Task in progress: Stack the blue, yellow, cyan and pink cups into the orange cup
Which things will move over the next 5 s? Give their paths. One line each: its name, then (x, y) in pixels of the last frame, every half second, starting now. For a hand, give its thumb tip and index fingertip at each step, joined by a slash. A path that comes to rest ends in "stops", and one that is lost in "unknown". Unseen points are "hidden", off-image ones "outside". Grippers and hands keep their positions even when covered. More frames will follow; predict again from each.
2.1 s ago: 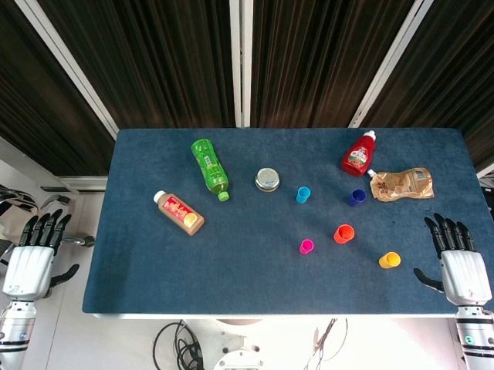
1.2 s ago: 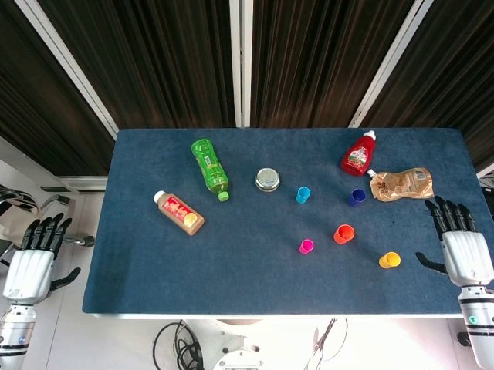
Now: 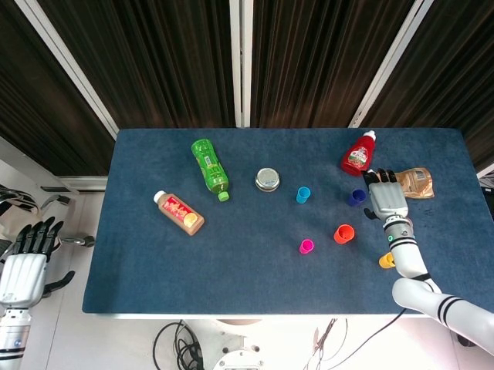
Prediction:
dark blue cup: (357, 197) (357, 197) (357, 197) (354, 194) (349, 198) (347, 219) (347, 230) (344, 233) stops
right robot hand: (365, 209)/(363, 172) (358, 207)/(355, 183) (356, 205)/(353, 187) (353, 201)/(351, 185) (348, 206)/(345, 191) (347, 227)/(341, 211) (348, 237)/(340, 217) (354, 243)/(342, 204) (383, 258)/(374, 212) (392, 276)/(385, 234) (393, 275)/(387, 243)

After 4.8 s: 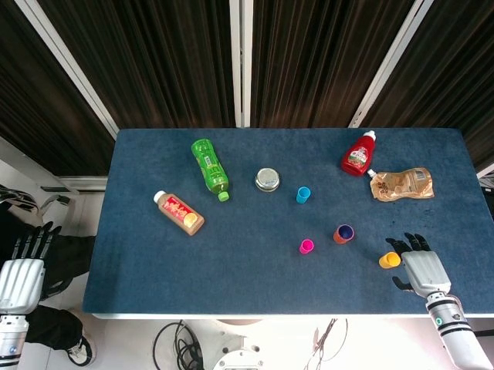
yellow cup: (390, 261) (390, 261) (390, 261) (390, 250) (382, 224) (354, 229) (349, 231) (346, 232) (344, 233) hidden (344, 233)
right robot hand: (393, 277)/(386, 240) (392, 271)/(387, 247) (389, 268)/(385, 247) (389, 258)/(386, 240) (381, 233)/(378, 217) (354, 236)/(349, 220) (349, 239)/(342, 220) (336, 217)/(329, 190) (322, 203)/(314, 173) (310, 204)/(302, 177) (304, 204)/(298, 183)

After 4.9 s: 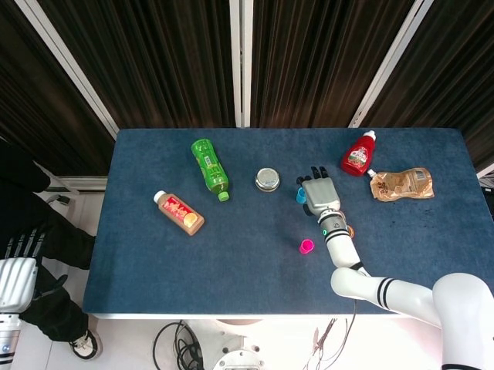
cyan cup: (303, 195) (303, 195) (304, 193) (326, 207) (344, 222) (348, 230) stops
left robot hand: (66, 275)/(52, 226) (65, 277)/(49, 228) (64, 278)/(48, 229) (68, 279)/(55, 229) (72, 279)/(61, 229) (73, 279)/(61, 229) (72, 279)/(60, 229) (72, 279)/(60, 229) (70, 280)/(58, 230) (66, 281)/(55, 230) (66, 281)/(53, 231)
right robot hand: (304, 204)/(298, 182) (304, 203)/(299, 186) (303, 200)/(300, 185) (327, 214)/(322, 199) (345, 229)/(340, 214) (350, 237)/(344, 222) (350, 241)/(338, 205) (325, 255)/(308, 219) (313, 257)/(299, 230) (307, 254)/(298, 237) (305, 253)/(299, 239)

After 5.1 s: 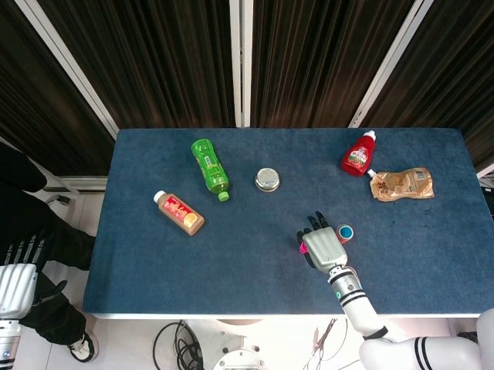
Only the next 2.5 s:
pink cup: (306, 247) (315, 233) (356, 227) (352, 230) (350, 230) (345, 231)
left robot hand: (66, 281)/(52, 231) (65, 281)/(51, 231) (70, 279)/(59, 230) (71, 277)/(59, 228) (69, 277)/(58, 228) (72, 276)/(62, 226)
right robot hand: (305, 253)/(299, 240) (314, 240)/(310, 226) (355, 234)/(351, 220) (352, 237)/(348, 223) (349, 237)/(345, 224) (362, 238)/(357, 194)

